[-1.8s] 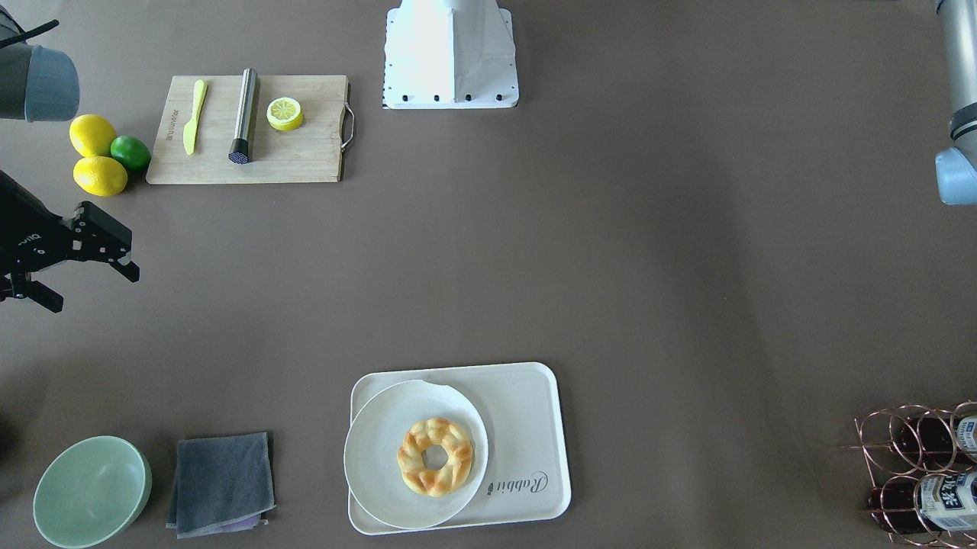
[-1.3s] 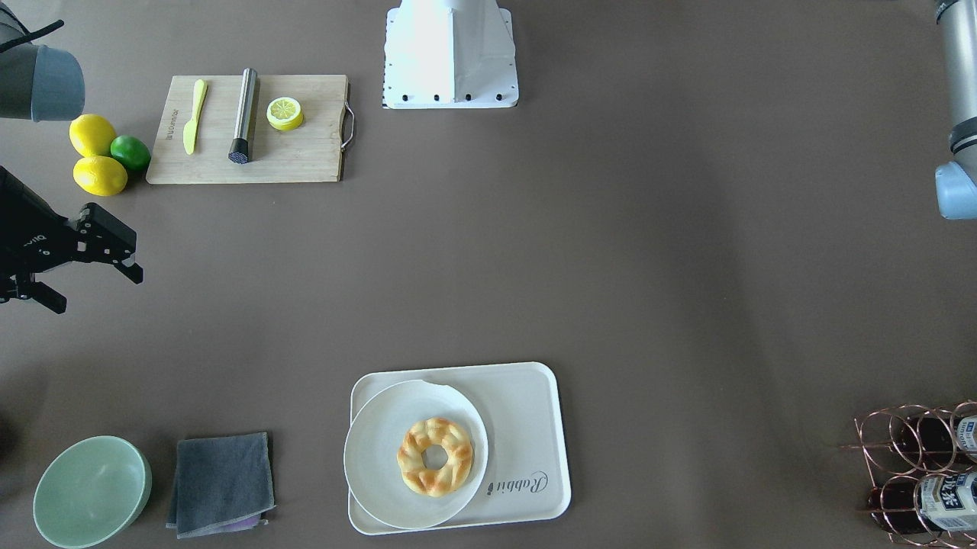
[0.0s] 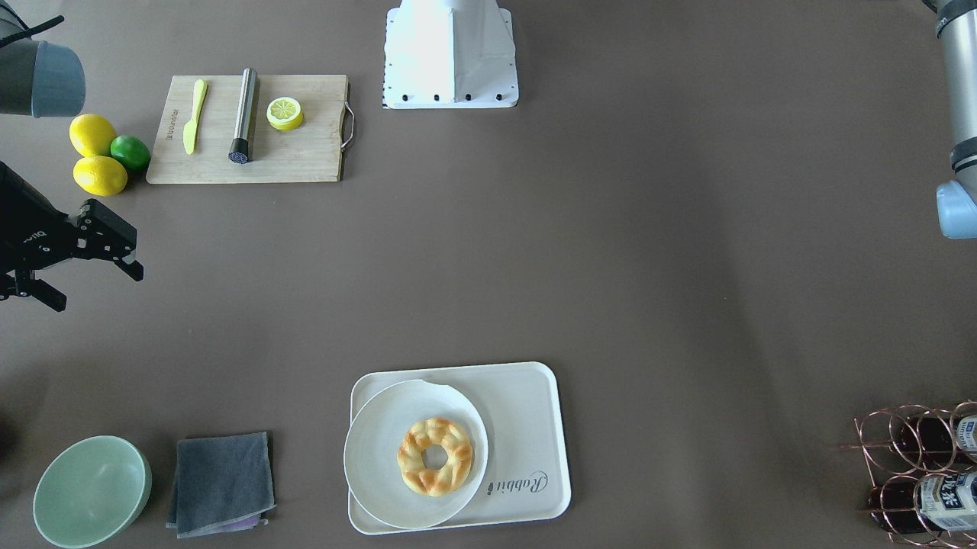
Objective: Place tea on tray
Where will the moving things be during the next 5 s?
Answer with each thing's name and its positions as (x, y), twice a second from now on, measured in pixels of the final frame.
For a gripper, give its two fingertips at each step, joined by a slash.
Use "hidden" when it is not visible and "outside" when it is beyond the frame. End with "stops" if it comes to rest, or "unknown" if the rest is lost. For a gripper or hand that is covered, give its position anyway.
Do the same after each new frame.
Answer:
tea bottle with white cap: (950, 439) (950, 439) (950, 439) (950, 439) hidden hidden hidden (815, 294) (712, 282) (562, 265) (480, 244)
left gripper: (140, 278)/(63, 308) (140, 278)/(62, 309) (139, 279)/(60, 309) (139, 279)/(59, 310) (139, 279)/(59, 310) (139, 279)/(59, 310) (192, 258)/(119, 297) (261, 230)/(196, 280) (300, 218)/(238, 271) (326, 214)/(265, 266) (338, 213)/(279, 266)
right gripper: outside outside outside outside outside outside outside (864, 255)/(902, 274) (743, 245)/(777, 261) (565, 230)/(593, 241) (470, 210)/(495, 219)

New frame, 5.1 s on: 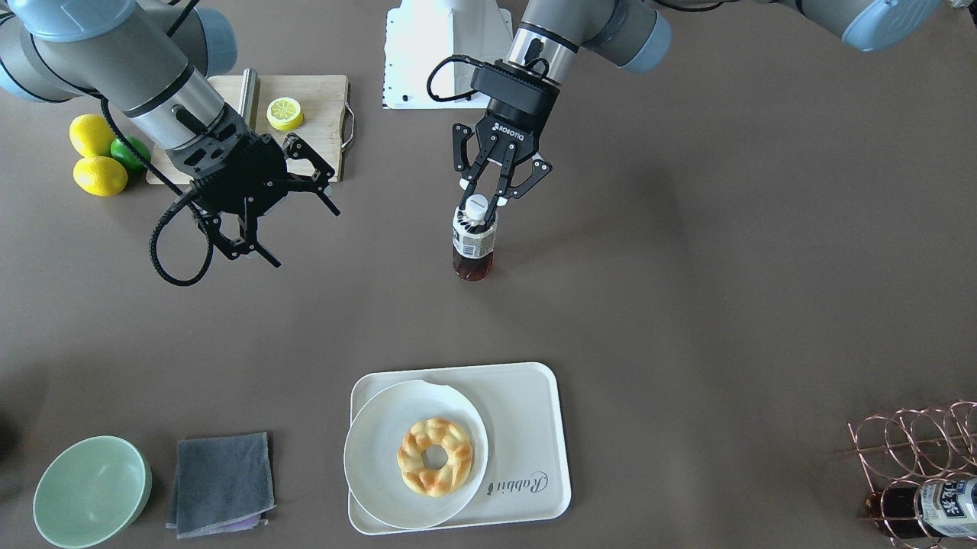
tea bottle with white cap: (473, 239) (465, 230) stops
left gripper: (339, 214)/(279, 267) (339, 214)/(279, 267) (351, 209)/(292, 262) (378, 199)/(320, 251) (416, 185)/(358, 234) (460, 168)/(402, 213) (492, 158)/(435, 197) (488, 166)/(436, 198) (485, 175)/(436, 199) (481, 181)/(439, 199) (479, 183)/(444, 198)
right gripper: (463, 206)/(487, 215) (452, 198)/(484, 211) (473, 185)/(517, 207) (538, 165)/(596, 202) (651, 164)/(715, 202) (797, 177)/(861, 205) (909, 186)/(971, 208) (917, 187)/(974, 209) (925, 188)/(975, 210) stops

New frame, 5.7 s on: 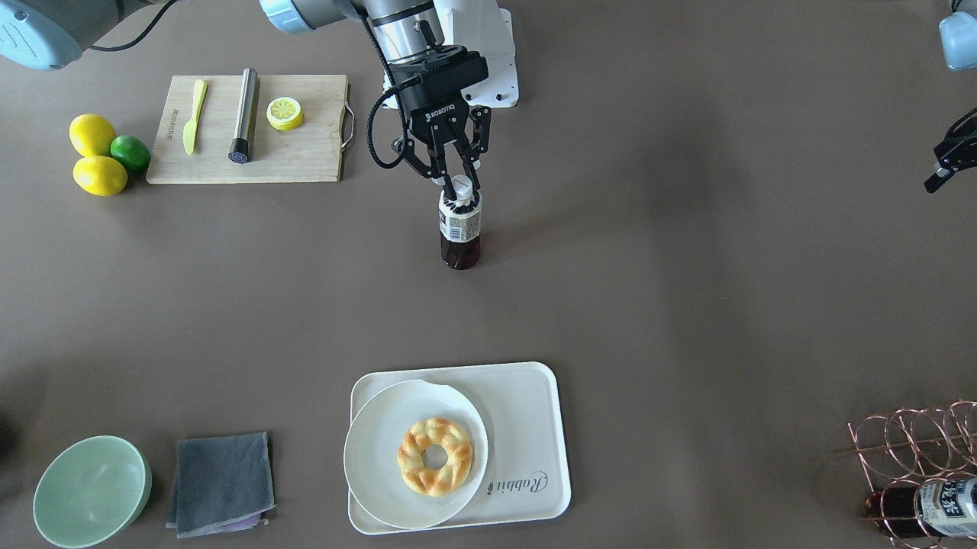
tea bottle with white cap: (461, 224) (468, 235) (485, 278) (505, 337) (526, 395) (530, 406) stops
left gripper: (475, 186)/(452, 197) (483, 194)/(458, 205) (502, 244)/(476, 254) (527, 312)/(500, 321) (551, 380)/(524, 389) (565, 390)/(517, 406) (577, 387)/(503, 413) (502, 371)/(421, 398) (333, 341)/(253, 362) outside outside

